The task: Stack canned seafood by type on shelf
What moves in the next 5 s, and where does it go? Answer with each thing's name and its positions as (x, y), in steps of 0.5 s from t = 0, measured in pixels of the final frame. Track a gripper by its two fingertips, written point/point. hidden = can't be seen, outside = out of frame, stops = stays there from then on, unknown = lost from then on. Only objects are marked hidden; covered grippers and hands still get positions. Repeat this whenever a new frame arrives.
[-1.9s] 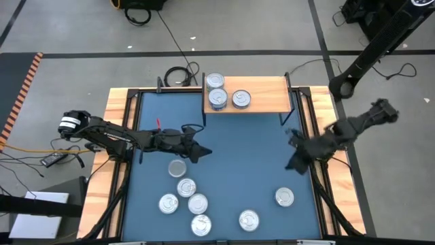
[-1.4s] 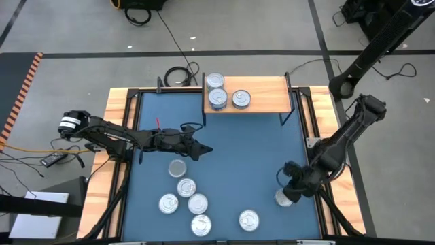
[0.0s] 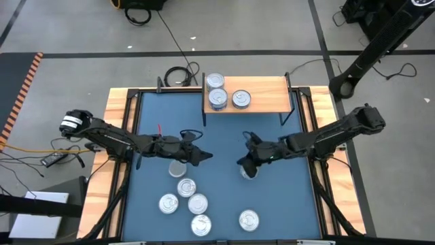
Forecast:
silver seafood can: (249, 170) (249, 170) (247, 170) (238, 168) (233, 167) stops
robot's left gripper: (212, 156)/(213, 156) (236, 166)/(236, 166) (233, 169)/(233, 169) (227, 169)/(227, 169) (224, 164)/(224, 164) (227, 166)/(227, 166) (225, 165)/(225, 165) (223, 165)/(223, 165) stops
robot's right gripper: (238, 163)/(238, 163) (262, 163)/(262, 163) (263, 172)/(263, 172) (246, 174)/(246, 174) (245, 167)/(245, 167) (247, 166)/(247, 166) (247, 167)/(247, 167) (247, 170)/(249, 168) (240, 165)/(247, 164) (233, 171)/(240, 170) (233, 168)/(239, 168)

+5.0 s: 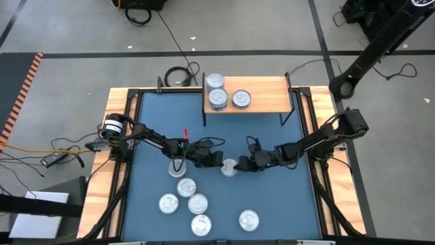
silver seafood can: (230, 167) (229, 167) (229, 167) (229, 167) (229, 167) (229, 167) (228, 167) (232, 147) (235, 126) (239, 105) (241, 100)
robot's left gripper: (221, 166)/(221, 166) (220, 166)/(220, 166) (220, 166)/(220, 166) (219, 166)/(219, 166) (219, 166)/(219, 166) (219, 166)/(219, 166) (220, 167)/(220, 167) (219, 160)/(219, 160) (208, 143)/(208, 143) stops
robot's right gripper: (233, 168)/(239, 168) (236, 166)/(242, 166) (235, 165)/(241, 165) (235, 164)/(241, 164) (235, 164)/(241, 164) (229, 170)/(235, 170) (230, 167)/(233, 167) (228, 166)/(231, 166) (225, 149)/(227, 151) (243, 108)/(245, 110) (246, 95)/(247, 97)

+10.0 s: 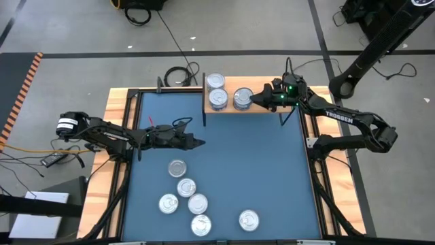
silver seafood can: (243, 97) (243, 98) (243, 98) (243, 97) (239, 93) (235, 89) (233, 84) stops
silver seafood can: (242, 101) (242, 101) (242, 101) (241, 101) (238, 96) (234, 92) (232, 88) stops
robot's left gripper: (205, 142)/(206, 142) (205, 143)/(206, 142) (205, 143)/(206, 143) (205, 142)/(206, 142) (205, 142)/(206, 142) (205, 143)/(206, 143) (205, 143)/(206, 143) (205, 143)/(206, 143) (201, 164)/(201, 164) (181, 164)/(181, 164) (180, 178)/(180, 178)
robot's right gripper: (249, 98)/(252, 102) (252, 98)/(255, 100) (252, 109)/(256, 106) (252, 111)/(252, 111) (248, 111)/(248, 111) (242, 104)/(242, 104) (238, 95)/(238, 95) (242, 91)/(242, 91) (258, 105)/(258, 105) (258, 128)/(258, 128) (259, 158)/(259, 158)

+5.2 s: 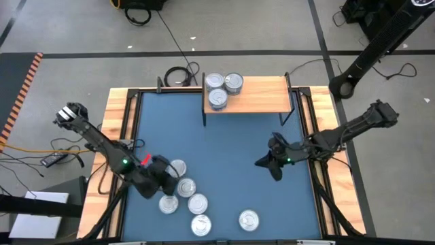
silver seafood can: (186, 187) hidden hidden (205, 175) (207, 173) (207, 173) (211, 172) (217, 169) stops
robot's left gripper: (178, 182)/(178, 182) (183, 195)/(183, 195) (188, 184)/(188, 184) (213, 167)/(213, 167) (202, 161)/(202, 161) (193, 171)/(193, 171) (200, 172)/(200, 172) (220, 162)/(220, 162) (213, 165)/(213, 165) (215, 168)/(215, 168) (210, 168)/(210, 168)
robot's right gripper: (255, 164)/(255, 164) (254, 164)/(254, 164) (254, 165)/(254, 165) (255, 165)/(255, 165) (255, 163)/(255, 163) (255, 163)/(255, 163) (255, 164)/(255, 164) (255, 160)/(255, 160) (256, 157)/(256, 157) stops

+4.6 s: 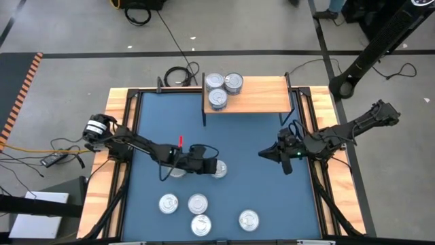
silver seafood can: (218, 169) (218, 169) (217, 169) (217, 169) (217, 169) (220, 169) (223, 169) (226, 169) stops
silver seafood can: (177, 168) (170, 168) (164, 168) stops
robot's left gripper: (216, 169)/(216, 169) (208, 168)/(208, 168) (213, 168)/(213, 168) (210, 169)/(210, 169) (210, 168)/(210, 168) (216, 159)/(216, 159) (199, 156)/(199, 156) (214, 165)/(214, 165) (216, 153)/(216, 153) (224, 163)/(224, 163) (219, 175)/(219, 175)

